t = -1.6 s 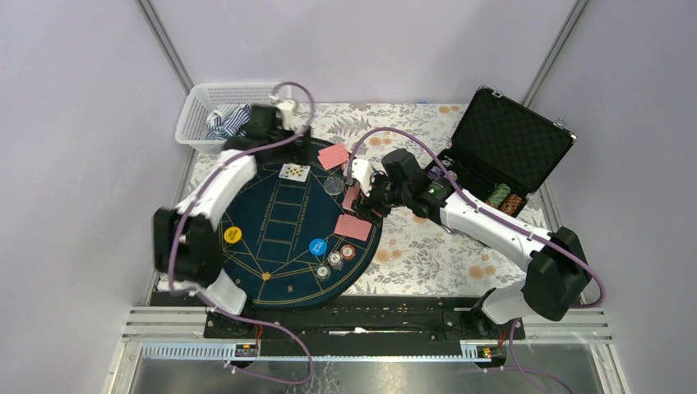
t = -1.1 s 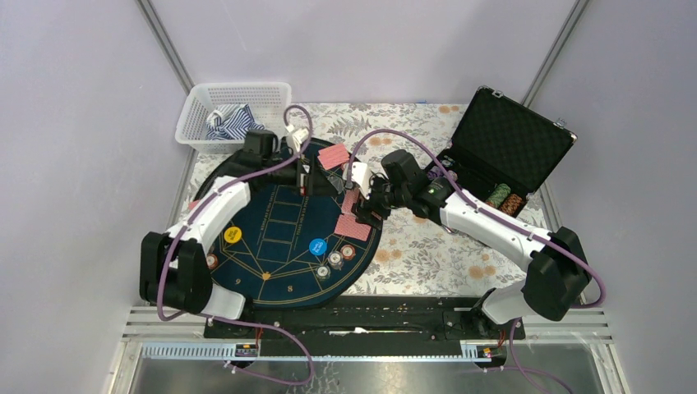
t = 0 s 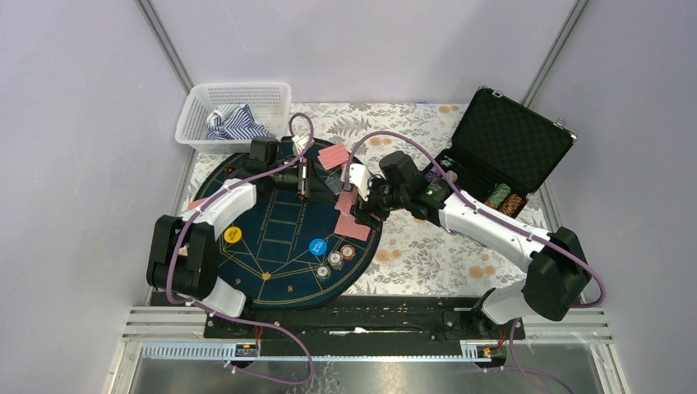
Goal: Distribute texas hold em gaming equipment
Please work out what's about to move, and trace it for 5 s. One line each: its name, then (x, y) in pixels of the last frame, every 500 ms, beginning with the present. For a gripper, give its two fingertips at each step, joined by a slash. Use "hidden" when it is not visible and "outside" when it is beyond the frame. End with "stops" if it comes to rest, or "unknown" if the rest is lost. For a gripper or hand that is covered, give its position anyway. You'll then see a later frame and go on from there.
playing card with red pips: (347, 202) (339, 198) (330, 193) (312, 187) (264, 178) hidden hidden (282, 188) stops
left gripper: (339, 197)/(335, 198) (330, 194)/(327, 195) (321, 192)/(319, 193) (305, 188)/(303, 189) (261, 180)/(259, 183) (274, 186)/(272, 187) (290, 193)/(287, 193) (296, 191)/(288, 190) (307, 193)/(290, 188) (315, 179)/(302, 180) (333, 187)/(326, 190)

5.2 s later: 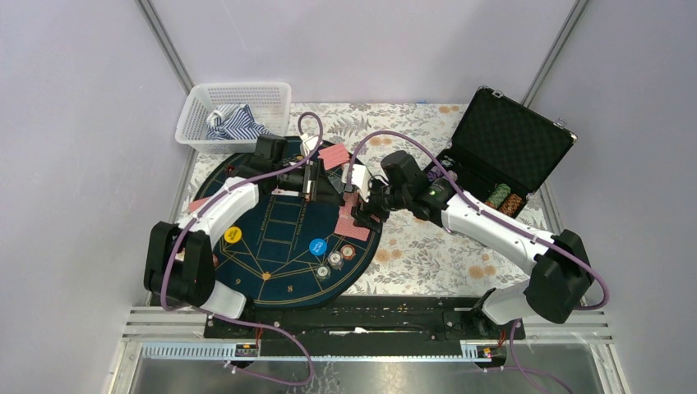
playing card with black pips: (351, 205) (351, 205) (345, 201) (342, 198) (322, 188) (264, 188) hidden hidden hidden (282, 207) (283, 206)
left gripper: (344, 200)/(339, 201) (344, 203)/(340, 203) (336, 199)/(335, 200) (338, 198)/(335, 199) (314, 189)/(313, 191) (262, 189)/(260, 191) (260, 206)/(258, 207) (273, 207)/(271, 208) (286, 209)/(283, 209) (299, 207)/(290, 205) (312, 192)/(302, 195)

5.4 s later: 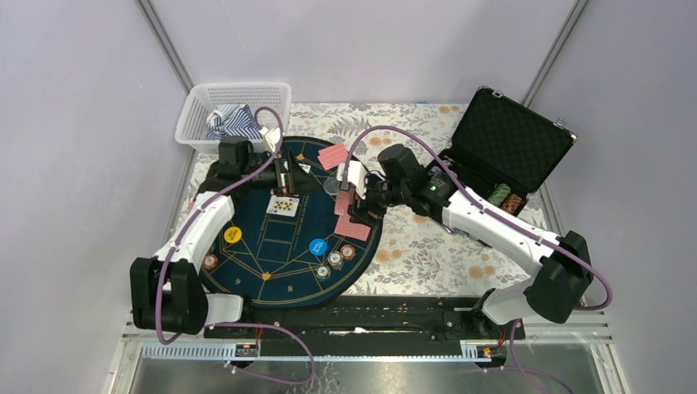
red-backed playing card: (345, 202) (345, 202) (343, 202) (342, 201) (341, 199) (340, 197) (339, 199) (339, 200) (337, 203) (301, 207) (285, 224)
left gripper: (323, 186)/(317, 190) (339, 198)/(334, 199) (336, 198)/(333, 199) (337, 200)/(335, 201) (331, 198)/(329, 199) (327, 196)/(325, 197) (326, 194)/(322, 195) (329, 191)/(325, 195) (332, 199)/(331, 200) (295, 201)/(294, 202) (280, 217)/(279, 218)

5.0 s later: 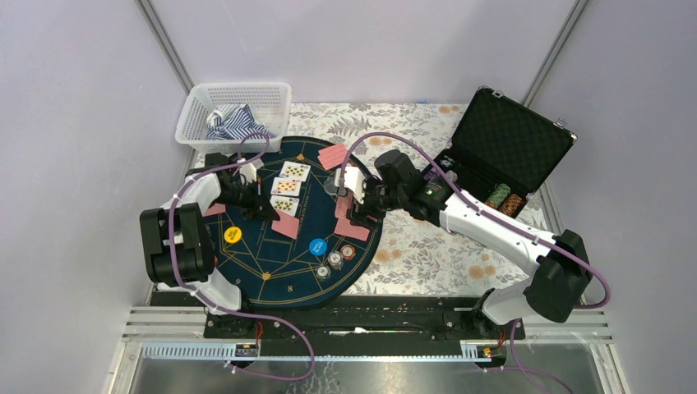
red-backed playing card: (345, 207) (345, 207) (345, 207) (345, 207) (344, 208) (343, 208) (340, 207) (339, 206) (325, 201) (293, 221) (281, 237)
left gripper: (280, 218)/(279, 219) (272, 220)/(271, 222) (265, 214)/(261, 218) (288, 193)/(282, 198) (328, 192)/(321, 195) (338, 200)/(333, 201) (333, 200)/(331, 201) (336, 204)/(334, 205) (319, 202)/(318, 203) (287, 220)/(286, 221) (275, 235)/(274, 236)

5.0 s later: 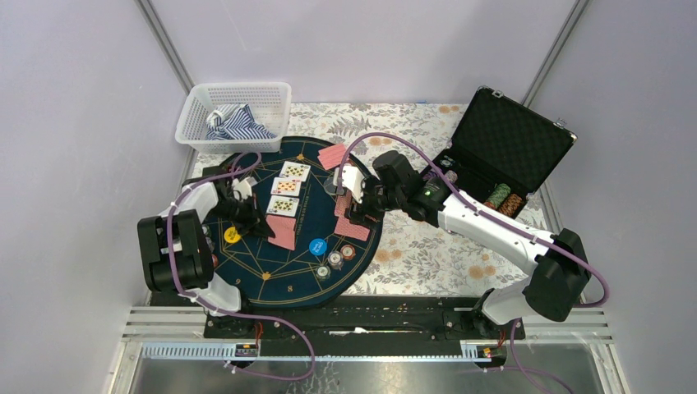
deck of red-backed cards: (345, 206) (345, 206) (344, 204) (342, 202) (339, 200) (339, 200) (339, 200) (341, 202) (343, 203) (345, 204) (388, 220)
left gripper: (276, 235)/(274, 236) (273, 242)/(267, 243) (280, 212)/(273, 215) (287, 183)/(280, 187) (323, 192)/(318, 194) (326, 188)/(321, 193) (342, 196)/(337, 198) (344, 199)/(339, 200) (345, 200)/(340, 201) (344, 199)/(340, 201) (332, 188)/(325, 195)
right gripper: (347, 213)/(352, 218) (347, 213)/(352, 218) (346, 212)/(350, 216) (344, 210)/(349, 214) (342, 208)/(346, 212) (342, 208)/(346, 212) (342, 208)/(346, 212) (340, 208)/(344, 212) (339, 208)/(344, 213) (341, 209)/(345, 213) (383, 224)/(387, 229)

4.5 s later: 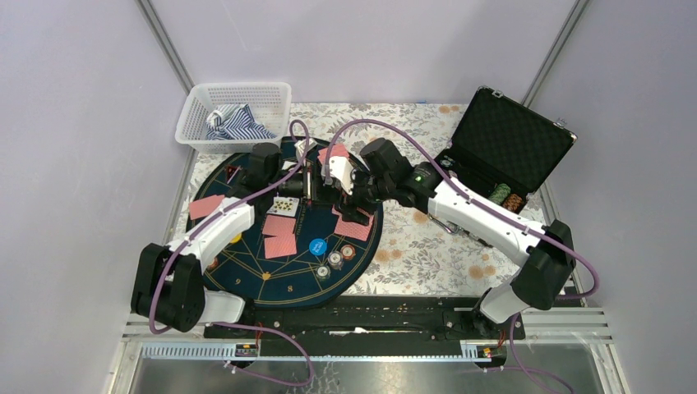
deck of red-backed cards: (345, 204) (389, 221) (409, 233) (411, 239) stops
left gripper: (344, 199)/(340, 201) (332, 188)/(325, 195) (326, 185)/(319, 192) (323, 184)/(316, 191) (322, 185)/(316, 191) (321, 184)/(314, 191) (293, 174)/(285, 179) (250, 172)/(241, 173) (229, 174)/(220, 172) stops
right gripper: (341, 209)/(345, 213) (383, 224)/(388, 229) (400, 237)/(404, 241) (402, 242)/(406, 246) (402, 243)/(406, 247) (400, 243)/(407, 249) (396, 225)/(411, 238) (395, 218)/(403, 211) (394, 216)/(399, 198) stops

